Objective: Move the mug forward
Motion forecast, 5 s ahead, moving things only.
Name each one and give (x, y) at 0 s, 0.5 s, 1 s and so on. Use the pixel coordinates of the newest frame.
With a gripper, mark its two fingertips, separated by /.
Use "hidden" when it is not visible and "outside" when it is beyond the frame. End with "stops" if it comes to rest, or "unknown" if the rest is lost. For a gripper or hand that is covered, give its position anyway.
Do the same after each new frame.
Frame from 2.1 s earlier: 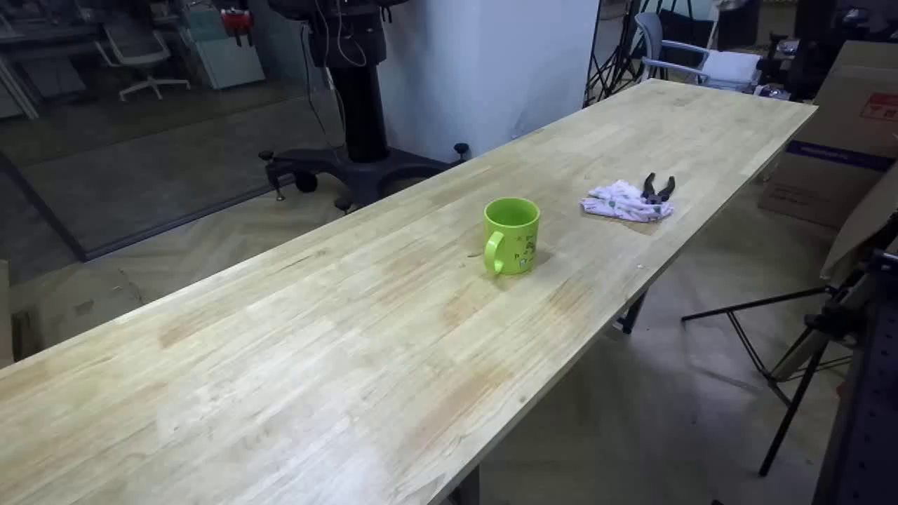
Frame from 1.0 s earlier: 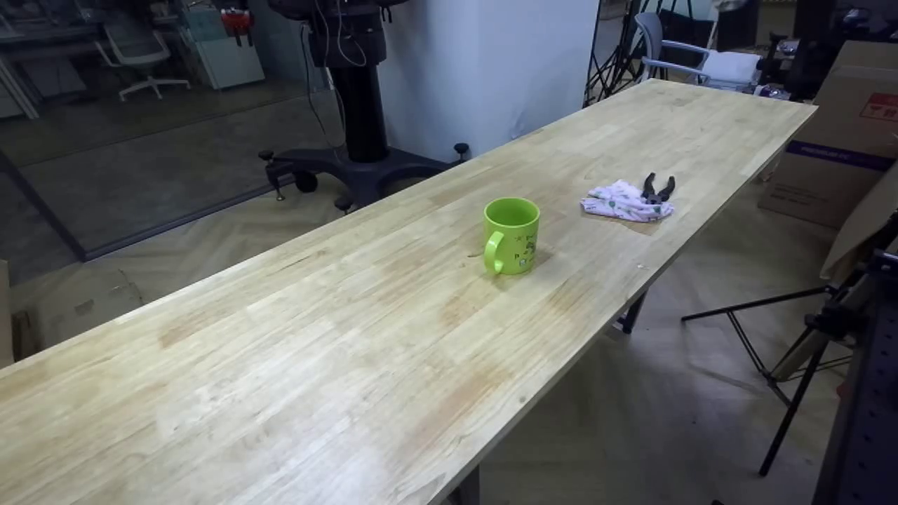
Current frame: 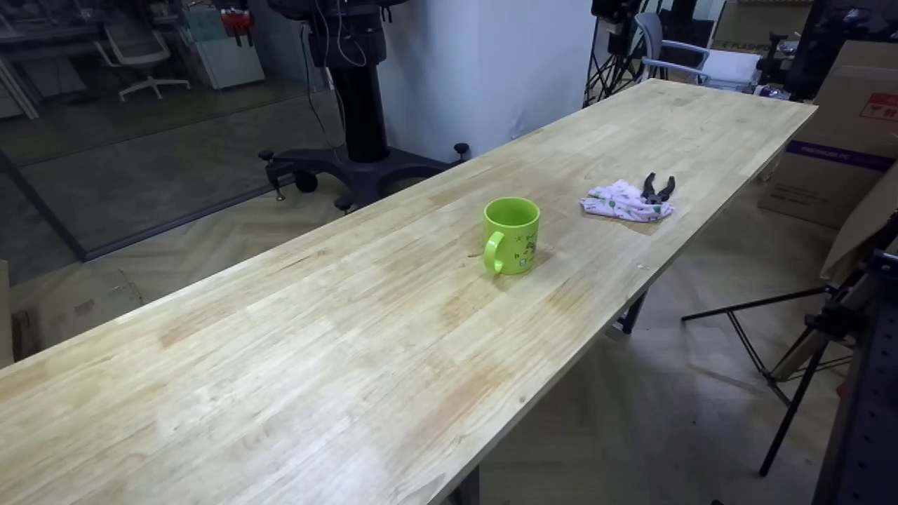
gripper: (677, 22)/(619, 50) (646, 49)/(610, 77) (576, 82)/(567, 109) (555, 99)/(550, 126) (536, 137)/(525, 163) (526, 175)/(504, 196) (526, 171)/(497, 192) (494, 184)/(448, 200) (480, 205)/(430, 218) (483, 211)/(432, 224) (497, 222)/(442, 233)

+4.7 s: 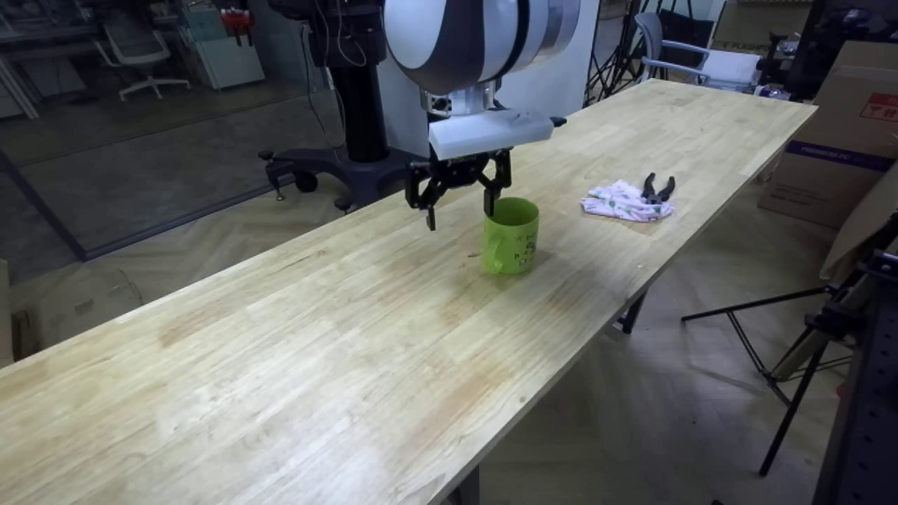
green mug: (511, 236) (510, 237) (509, 238) (514, 238) (519, 241) (515, 225) (492, 188) (460, 185) (443, 195) (433, 203) (427, 209)
gripper: (486, 214)/(433, 227) (505, 226)/(449, 236) (523, 229)/(479, 240) (511, 234)/(495, 240) (504, 238)/(500, 241) (502, 229)/(497, 232) (478, 181)/(473, 183) (437, 176)/(432, 177) (422, 199)/(418, 200) (412, 203)/(407, 204) (416, 195)/(391, 202)

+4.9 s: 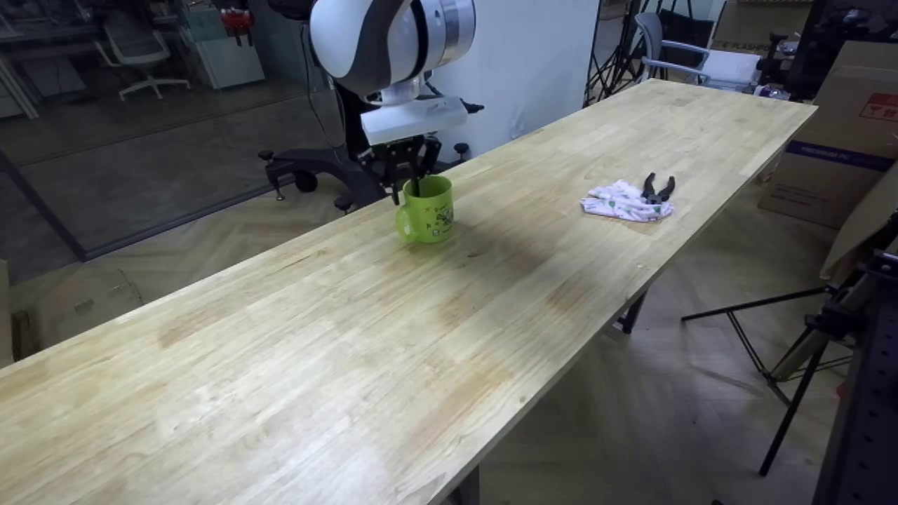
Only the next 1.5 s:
gripper: (415, 197)/(397, 202) (419, 190)/(382, 201) stops

